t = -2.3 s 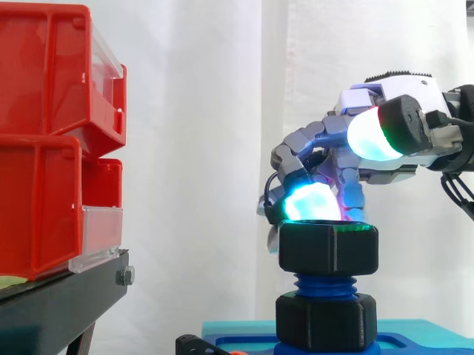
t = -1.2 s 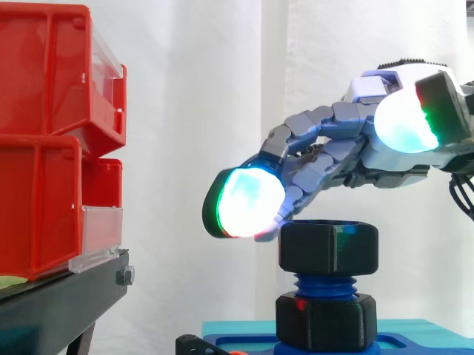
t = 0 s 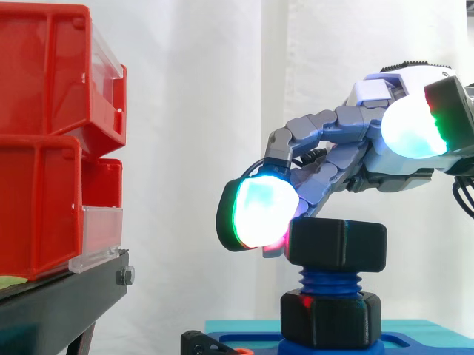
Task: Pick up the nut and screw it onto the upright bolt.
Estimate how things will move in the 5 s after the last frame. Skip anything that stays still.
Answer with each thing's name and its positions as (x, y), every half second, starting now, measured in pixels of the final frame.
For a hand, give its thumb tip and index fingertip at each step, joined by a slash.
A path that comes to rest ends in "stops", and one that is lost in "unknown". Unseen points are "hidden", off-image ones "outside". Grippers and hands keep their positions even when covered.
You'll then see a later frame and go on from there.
black hex nut: (336, 245) (338, 246) (333, 246) (329, 249) (327, 250) (327, 251) (327, 251) (327, 251) (327, 251) (326, 251) (330, 250)
five-fingered robot hand: (404, 130)/(255, 241) (396, 132)/(267, 246) (387, 136)/(280, 248) (385, 136)/(309, 242) (377, 106)/(282, 198) (367, 70)/(240, 144) (373, 96)/(243, 174) (379, 122)/(247, 203) (384, 148)/(250, 233) (374, 147)/(250, 237) (373, 145)/(261, 240)

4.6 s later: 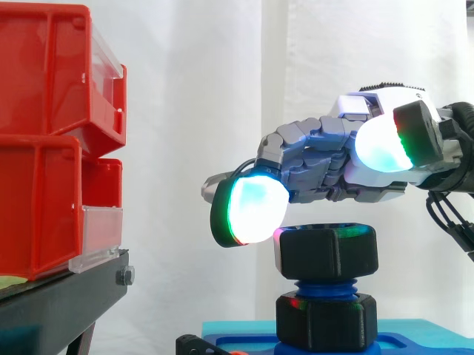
five-fingered robot hand: (373, 146)/(250, 237) (373, 145)/(264, 241) (363, 155)/(323, 234) (358, 155)/(274, 243) (355, 115)/(231, 186) (368, 133)/(233, 219) (372, 145)/(246, 239) (369, 147)/(278, 239) (360, 148)/(308, 237) (355, 145)/(278, 229) (353, 134)/(224, 208)

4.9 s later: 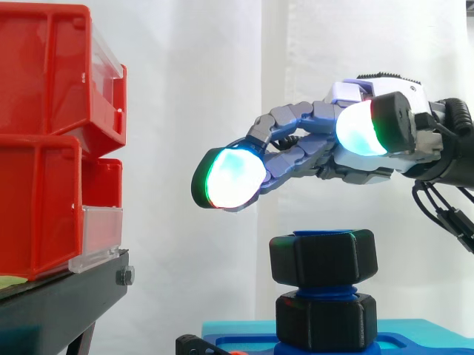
five-fingered robot hand: (351, 130)/(222, 202) (361, 149)/(229, 234) (362, 155)/(272, 254) (358, 152)/(305, 244) (355, 149)/(323, 237) (351, 120)/(259, 202) (353, 112)/(223, 199) (358, 127)/(239, 228) (357, 130)/(270, 232) (355, 132)/(301, 235) (352, 131)/(281, 235)

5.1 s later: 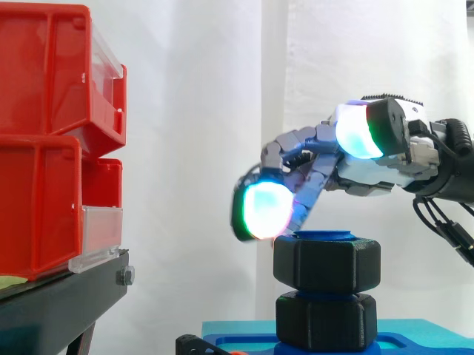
five-fingered robot hand: (351, 129)/(262, 234) (352, 119)/(224, 205) (361, 141)/(225, 246) (370, 149)/(247, 267) (370, 149)/(255, 267) (366, 148)/(268, 265) (364, 150)/(295, 259) (361, 146)/(311, 241) (353, 116)/(240, 205) (354, 138)/(216, 237) (366, 174)/(230, 285)

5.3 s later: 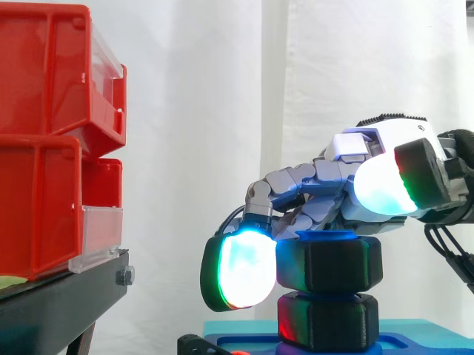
five-fingered robot hand: (374, 187)/(241, 302) (367, 180)/(261, 294) (363, 172)/(287, 288) (356, 143)/(246, 251) (350, 113)/(205, 214) (364, 161)/(217, 262) (367, 160)/(248, 269) (361, 156)/(285, 259) (359, 145)/(258, 246) (357, 134)/(231, 234) (363, 144)/(226, 246)

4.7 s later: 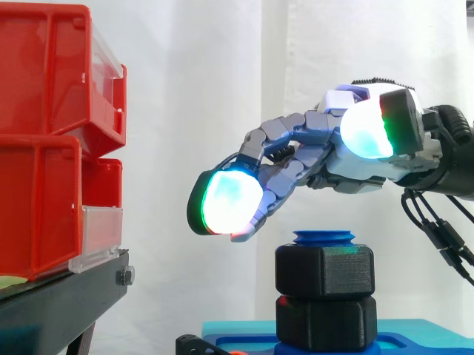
five-fingered robot hand: (356, 130)/(221, 229) (368, 154)/(230, 257) (376, 167)/(238, 271) (371, 163)/(289, 258) (368, 159)/(303, 245) (367, 154)/(263, 234) (365, 150)/(224, 223) (374, 168)/(221, 244) (373, 184)/(233, 269) (370, 181)/(263, 283) (365, 174)/(313, 265)

